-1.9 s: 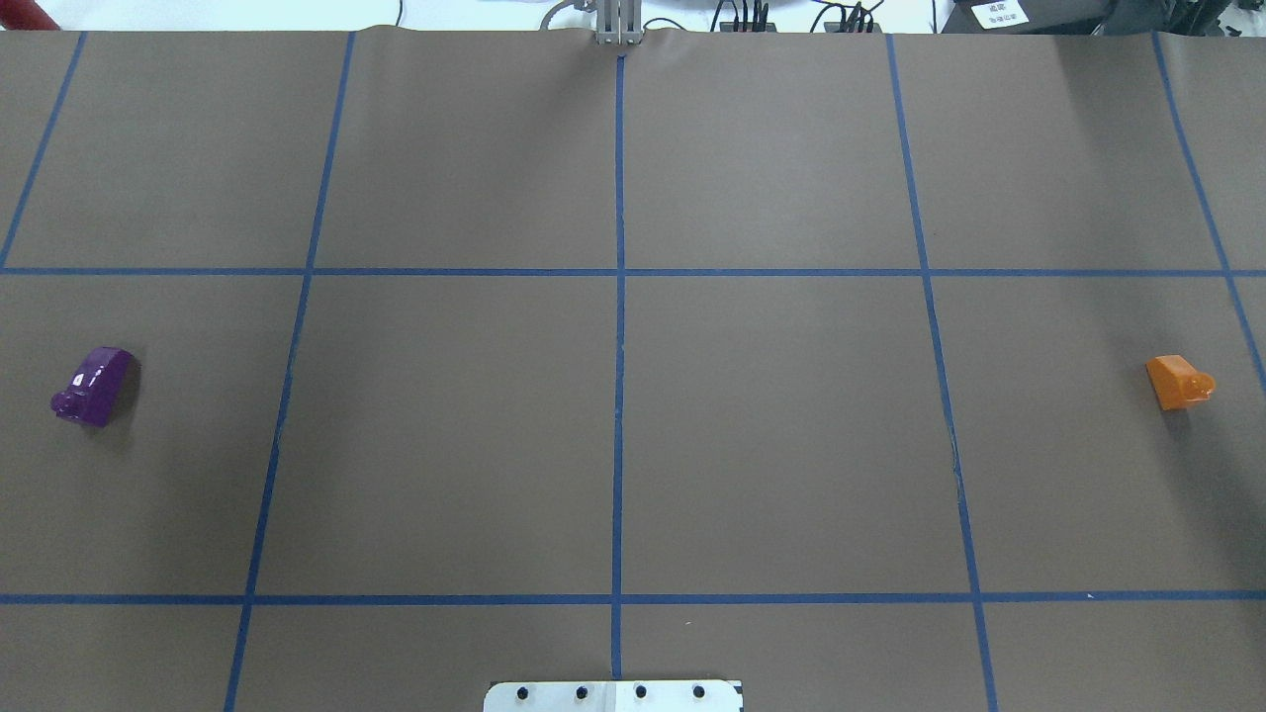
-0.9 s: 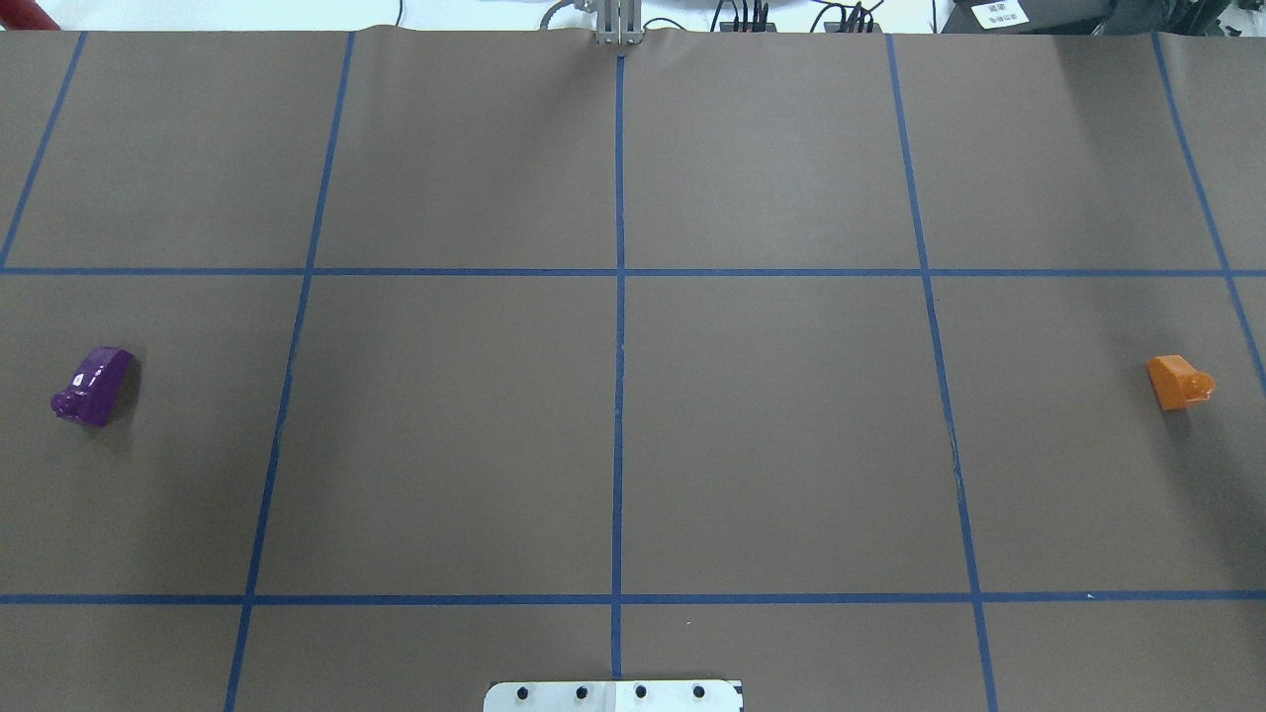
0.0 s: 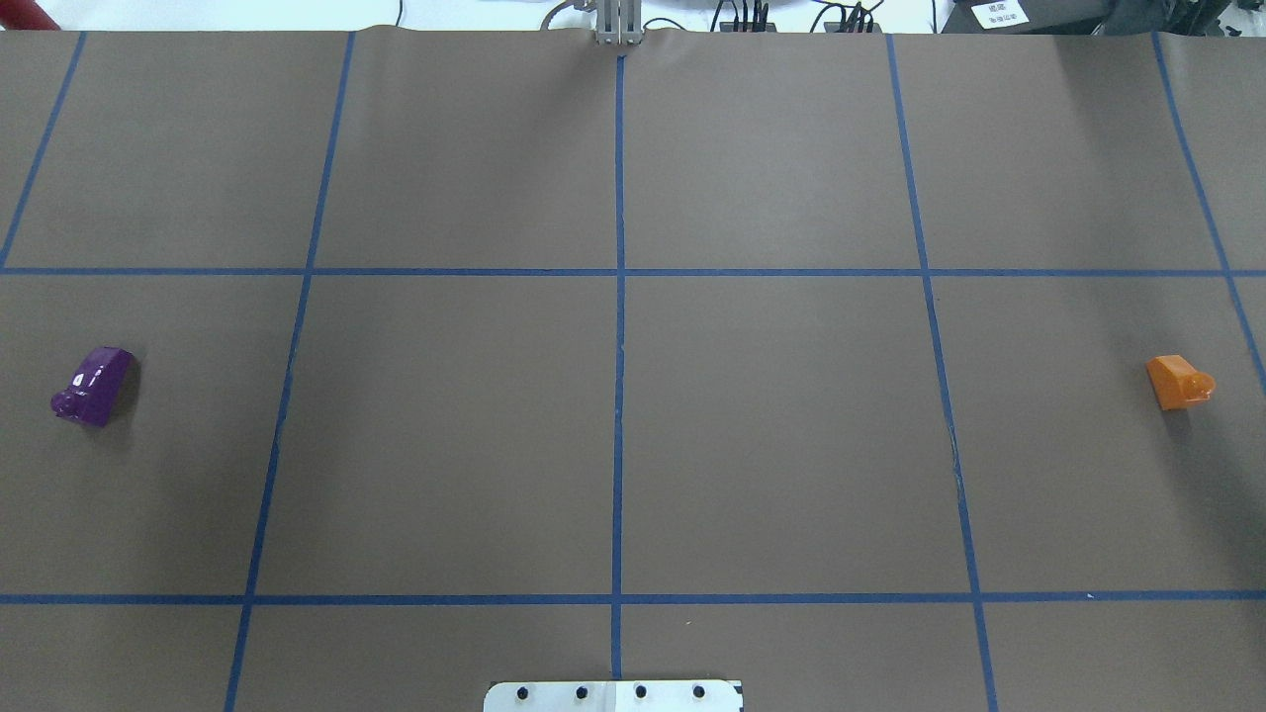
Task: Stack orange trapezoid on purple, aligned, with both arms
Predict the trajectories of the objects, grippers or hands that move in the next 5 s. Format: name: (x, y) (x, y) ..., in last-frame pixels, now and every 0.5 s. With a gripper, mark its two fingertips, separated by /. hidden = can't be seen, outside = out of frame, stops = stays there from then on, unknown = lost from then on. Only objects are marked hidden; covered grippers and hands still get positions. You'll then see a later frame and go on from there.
purple trapezoid block: (93, 386) (93, 386) (93, 386) (93, 386) (93, 386) (93, 386) (93, 386) (132, 354) (342, 335) (502, 343) (586, 366)
robot's left gripper: outside outside outside outside/(50, 327) (20, 354)/(91, 364) (48, 380)/(117, 390) (59, 395)/(111, 402) (111, 374)/(137, 376) (321, 337)/(348, 337) (520, 356)/(547, 357) (588, 383)/(615, 384)
robot's right gripper: outside outside outside outside outside outside outside outside (1251, 267)/outside (1241, 273)/outside (1236, 280)/outside

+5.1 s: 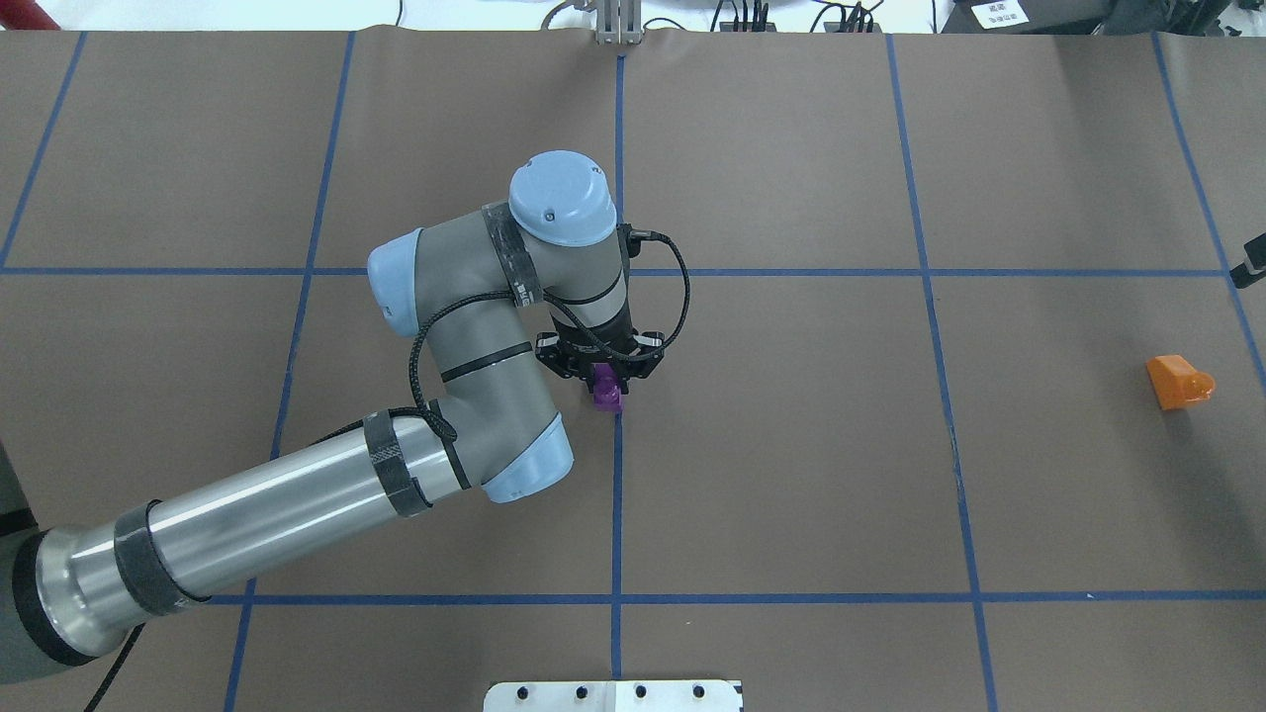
orange trapezoid block: (1179, 382) (1179, 382) (1179, 382) (1179, 382) (1179, 382) (1179, 382) (1179, 382) (1143, 353) (1072, 294) (882, 291) (680, 356)
robot's left gripper: (595, 387)/(622, 387) (603, 398)/(630, 398) (592, 388)/(646, 387) (577, 321)/(652, 316) (570, 305)/(646, 298) (568, 305)/(644, 298) (568, 304)/(645, 297) (566, 298)/(644, 291) (507, 277)/(585, 273) (340, 276)/(415, 285) (262, 278)/(336, 290)
robot's right gripper: (1235, 281)/outside (1232, 284)/outside (1223, 292)/outside (1208, 319)/outside (1183, 357)/(1253, 350) (1163, 382)/(1230, 372) (1153, 390)/(1214, 380) (1163, 389)/(1187, 385) (1068, 311)/(1093, 309) (842, 304)/(869, 305) (663, 365)/(692, 366)

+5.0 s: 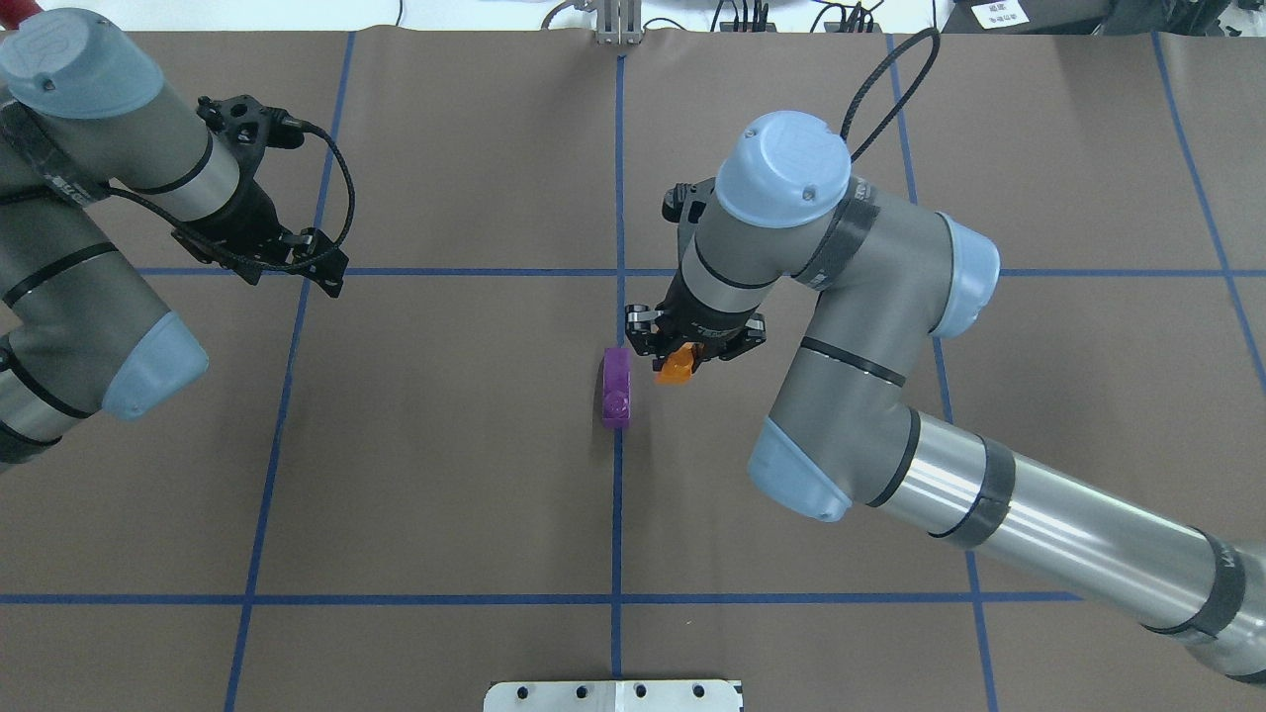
orange trapezoid block: (675, 358) (624, 383) stops
robot's left gripper: (262, 278)/(336, 290) (258, 280)/(332, 292) (259, 280)/(333, 291) (260, 280)/(335, 291) (262, 281)/(337, 290) (262, 281)/(337, 291) (263, 282)/(339, 291) (264, 282)/(339, 291) (265, 282)/(340, 291) (252, 282)/(329, 290) (140, 265)/(218, 279)
robot's right gripper: (660, 366)/(689, 367) (603, 393)/(632, 393) (601, 398)/(630, 398) (604, 397)/(633, 397) (604, 401)/(632, 401) (607, 405)/(635, 404) (608, 406)/(636, 405) (609, 406)/(637, 405) (600, 400)/(650, 398) (627, 346)/(707, 349) (886, 298)/(965, 301)

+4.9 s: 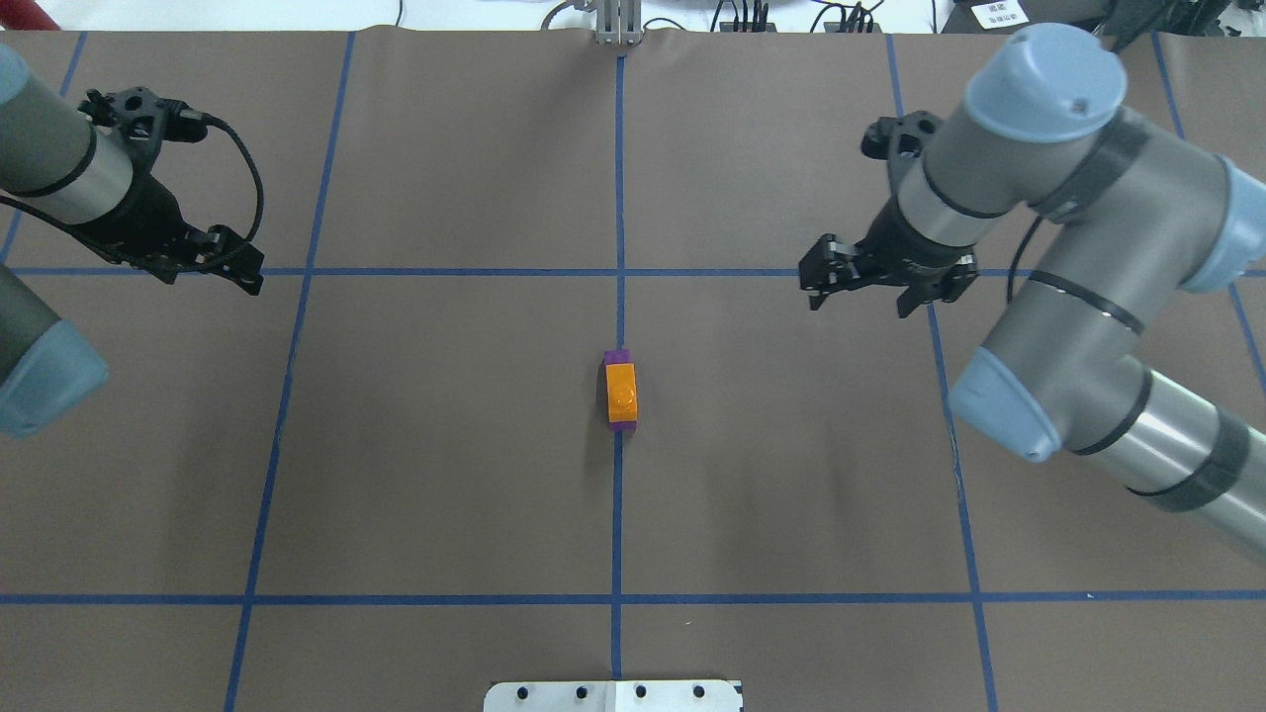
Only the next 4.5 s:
robot's left gripper: (175, 275)/(253, 286) (1, 232)/(75, 253) outside outside outside stops
robot's right gripper: (813, 305)/(893, 311) (1109, 280)/(1189, 276) (1258, 267)/outside outside outside outside stops

